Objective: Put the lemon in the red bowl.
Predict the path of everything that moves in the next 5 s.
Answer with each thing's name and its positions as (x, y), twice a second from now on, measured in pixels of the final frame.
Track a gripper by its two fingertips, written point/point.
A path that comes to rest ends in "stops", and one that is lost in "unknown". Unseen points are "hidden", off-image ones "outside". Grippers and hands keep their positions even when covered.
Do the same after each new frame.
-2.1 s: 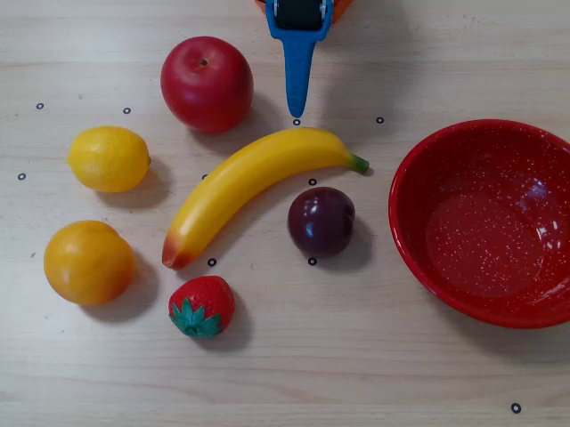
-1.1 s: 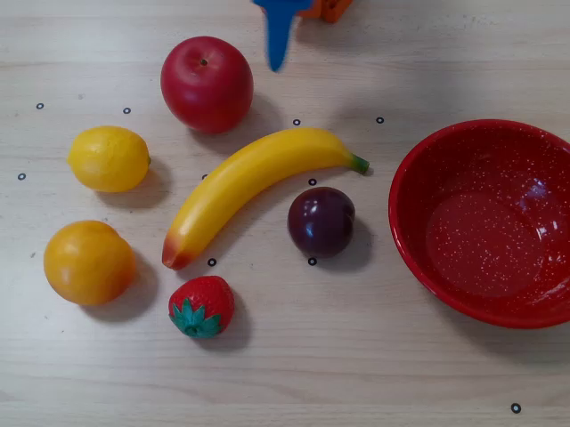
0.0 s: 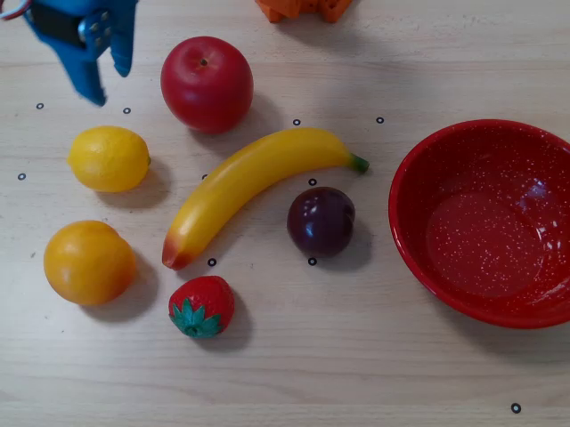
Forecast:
round orange fruit: (90, 262) (90, 262) (90, 262) (90, 262) (90, 262) (90, 264) (88, 270) (89, 276) stops
blue robot gripper: (101, 104)/(124, 75) (59, 156)/(102, 73) (70, 176)/(110, 83) (87, 187)/(121, 89) (98, 197)/(128, 98) (85, 214)/(118, 117) (90, 225)/(120, 131) (99, 233)/(124, 136) (103, 233)/(126, 137) (109, 228)/(126, 137) (113, 220)/(125, 136)

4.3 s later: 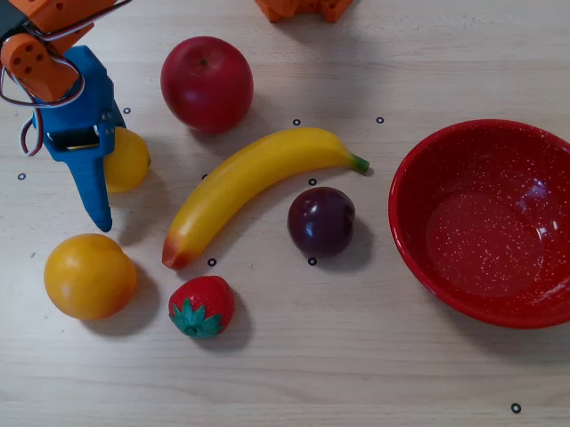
yellow lemon: (109, 159) (109, 159) (112, 154) (111, 153) (137, 113) (195, 77) (402, 74) (476, 131) (499, 172) (518, 228) (537, 253)
blue robot gripper: (107, 231)/(126, 137) (112, 222)/(126, 137) (114, 215)/(125, 135) (110, 203)/(119, 131) (127, 165)/(138, 107) (180, 133)/(190, 86) (407, 131)/(393, 85) (508, 178)/(449, 128) (541, 212)/(465, 164) (533, 219)/(460, 175) (462, 160)/(430, 136)

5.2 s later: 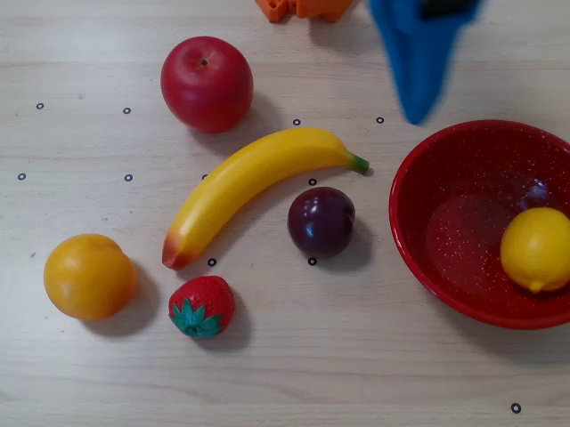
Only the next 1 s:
blue robot gripper: (416, 123)/(410, 111) (305, 97)/(305, 92) (290, 121)/(291, 116)

